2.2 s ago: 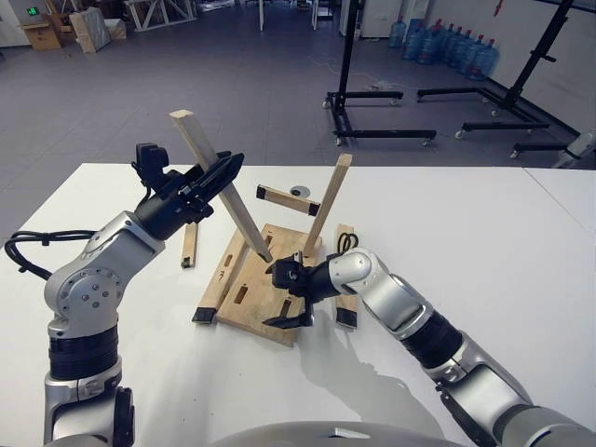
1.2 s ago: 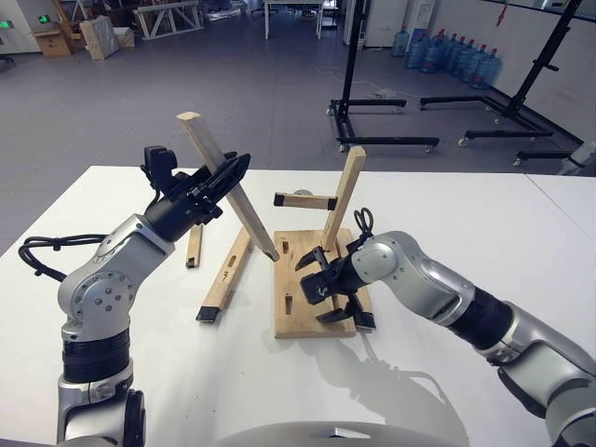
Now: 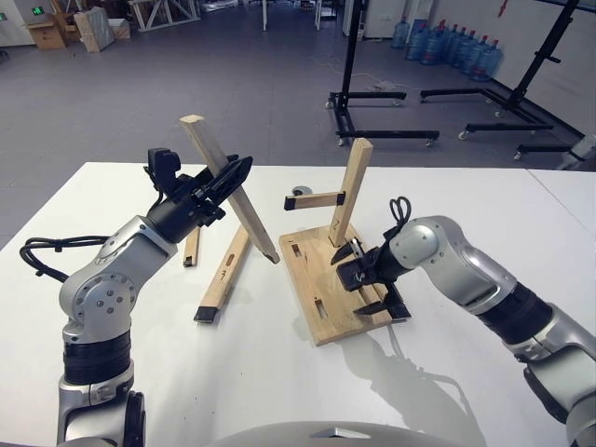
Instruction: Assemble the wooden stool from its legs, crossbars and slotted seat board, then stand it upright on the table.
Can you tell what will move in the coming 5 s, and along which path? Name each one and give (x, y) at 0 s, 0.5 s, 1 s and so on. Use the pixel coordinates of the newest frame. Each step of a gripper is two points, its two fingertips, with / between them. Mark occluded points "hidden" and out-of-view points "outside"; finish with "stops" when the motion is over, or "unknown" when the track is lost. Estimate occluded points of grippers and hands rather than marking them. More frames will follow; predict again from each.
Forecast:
wooden stool leg: (232, 190) (228, 188) (241, 192) (255, 200) (260, 207) (264, 208) (266, 206) stops
left gripper: (238, 156)/(252, 157) (232, 157)/(248, 160) (241, 161)/(254, 163) (256, 169)/(264, 173) (264, 177)/(272, 184) (269, 179)/(278, 188) (274, 178)/(282, 188) stops
right gripper: (353, 312)/(331, 264) (335, 263)/(336, 214) (341, 278)/(354, 235) (334, 279)/(349, 237) (328, 281)/(341, 239) (325, 283)/(338, 241) (323, 285)/(335, 243) (321, 286)/(333, 244) (319, 287)/(332, 245) (318, 289)/(330, 246) (316, 291)/(328, 247)

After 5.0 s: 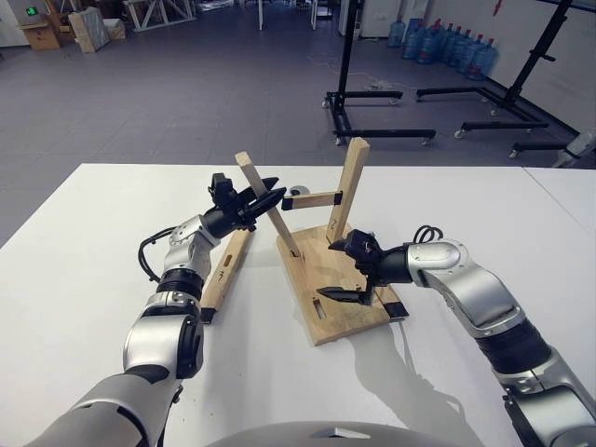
slotted wooden seat board: (332, 282) (333, 284) (335, 286) (336, 289) (336, 289) (336, 289) (337, 290) (343, 295) stops
wooden stool leg: (269, 206) (271, 208) (276, 210) (281, 211) (281, 211) (281, 211) (282, 214) (290, 216) stops
wooden stool leg marked 2: (348, 192) (349, 193) (350, 194) (352, 196) (352, 196) (352, 196) (350, 198) (362, 202) stops
wooden crossbar with two black ends: (312, 200) (312, 202) (314, 204) (317, 205) (317, 205) (317, 205) (317, 210) (328, 213) stops
left gripper: (278, 178)/(286, 188) (281, 181)/(289, 193) (289, 186)/(297, 199) (295, 187)/(302, 200) (295, 188)/(303, 200) (295, 188)/(304, 201) (296, 192)/(303, 204) (305, 194)/(312, 207) stops
right gripper: (316, 291)/(328, 247) (315, 291)/(327, 247) (313, 291)/(325, 248) (310, 249)/(329, 200) (309, 139)/(342, 80) (306, 186)/(330, 138) (305, 180)/(330, 133) (310, 150)/(342, 101) (304, 173)/(332, 126) (306, 148)/(340, 98) (310, 191)/(335, 148)

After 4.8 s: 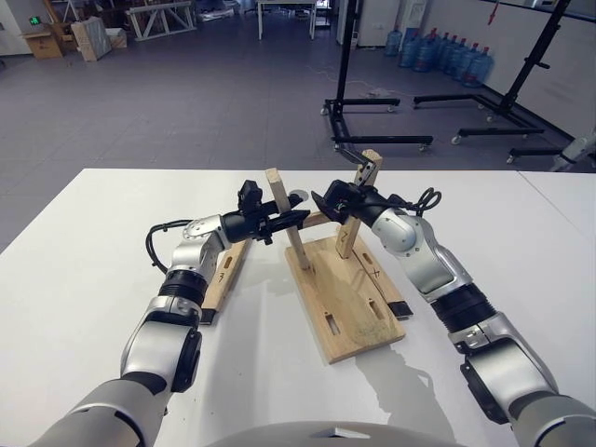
wooden stool leg marked 2: (359, 204) (365, 202) (369, 200) (371, 200) (372, 200) (373, 202) (370, 201) (366, 202) (368, 203) stops
left gripper: (303, 197)/(310, 211) (307, 196)/(315, 211) (311, 196)/(319, 210) (313, 197)/(321, 211) (314, 197)/(321, 212) (314, 199)/(321, 213) (309, 200)/(315, 215) (307, 199)/(314, 214) (309, 201)/(315, 215) (291, 208)/(302, 220) (244, 223)/(264, 230)
right gripper: (311, 191)/(335, 148) (308, 192)/(335, 149) (318, 176)/(347, 129) (319, 164)/(350, 118) (420, 67)/(446, 68) (400, 154)/(412, 151) (383, 177)/(401, 177) (374, 194)/(400, 194) (378, 191)/(403, 188) (388, 191)/(414, 187) (400, 206)/(435, 202)

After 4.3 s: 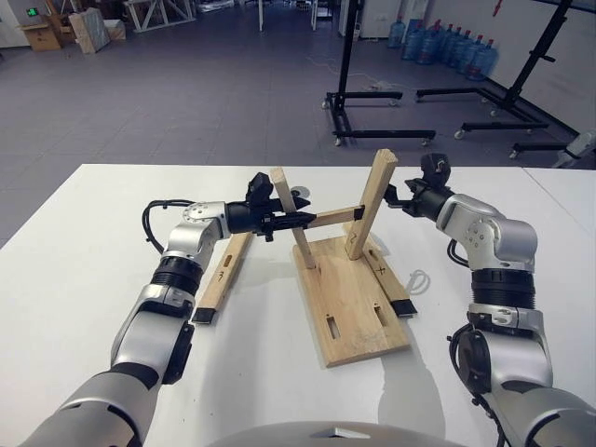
wooden crossbar with one black end: hidden hidden hidden (190, 245) (191, 245) (150, 155) (192, 103) (306, 115) (315, 123) (316, 122) (321, 123)
left gripper: (310, 202)/(317, 216) (263, 217)/(279, 226) (215, 232)/(241, 235) (168, 247)/(204, 245) (178, 250)/(199, 248) (139, 168)/(158, 168) (176, 117)/(197, 122) (287, 126)/(304, 137) (295, 131)/(312, 143) (296, 131)/(312, 143) (277, 115)/(301, 130)
right gripper: (383, 185)/(405, 181) (395, 200)/(426, 196) (408, 215)/(447, 211) (420, 229)/(468, 226) (416, 228)/(464, 226) (434, 210)/(487, 207) (402, 150)/(438, 160) (327, 69)/(329, 102) (313, 67)/(317, 101) (312, 82)/(315, 98) (318, 89)/(321, 98)

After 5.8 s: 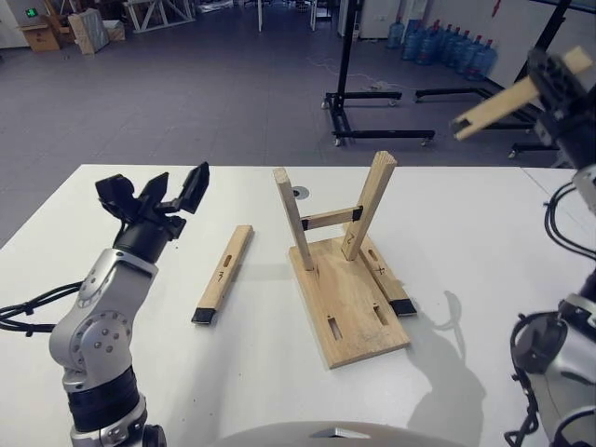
wooden crossbar with one black end: (521, 93) (413, 219) (403, 230) (407, 227) (408, 225) (401, 229) (394, 233) (390, 234) (394, 232) stops
left gripper: (168, 172)/(206, 162) (190, 185)/(227, 178) (225, 199)/(263, 198) stops
right gripper: (531, 51)/(535, 63) (412, 193)/(416, 203) (401, 205)/(406, 215) (403, 203)/(409, 213) (403, 201)/(410, 209) (395, 205)/(403, 211) (387, 210)/(397, 213) (376, 221)/(386, 219) (375, 241)/(392, 239) (388, 231)/(408, 224) (411, 176)/(428, 170)

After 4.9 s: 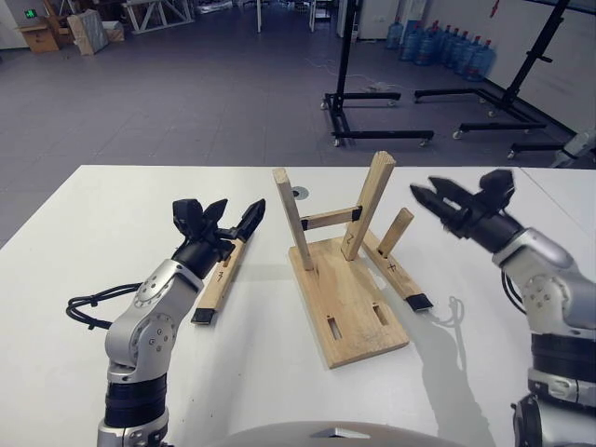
wooden stool leg marked 4: (390, 266) (392, 266) (392, 266) (391, 266) (390, 266) (390, 266) (391, 267) (415, 249) (439, 202) (341, 163) (299, 191)
wooden crossbar with one black end: (396, 233) (398, 233) (398, 232) (398, 232) (395, 234) (395, 234) (395, 234) (428, 218) (483, 173) (418, 125) (363, 156)
left gripper: (227, 199)/(264, 199) (224, 199)/(263, 199) (215, 214)/(253, 213) (206, 228)/(244, 226) (203, 237)/(242, 235) (208, 238)/(247, 237) (210, 235)/(250, 234) (200, 218)/(238, 217) (198, 185)/(229, 188) (281, 157)/(294, 162) (291, 135)/(292, 119)
right gripper: (410, 185)/(429, 178) (415, 138)/(424, 137) (443, 163)/(457, 157) (470, 188)/(491, 177) (386, 281)/(408, 265) (380, 279)/(410, 265) (384, 280)/(410, 268) (412, 267)/(432, 259) (443, 232)/(463, 227) (373, 225)/(388, 207) (332, 247)/(346, 230)

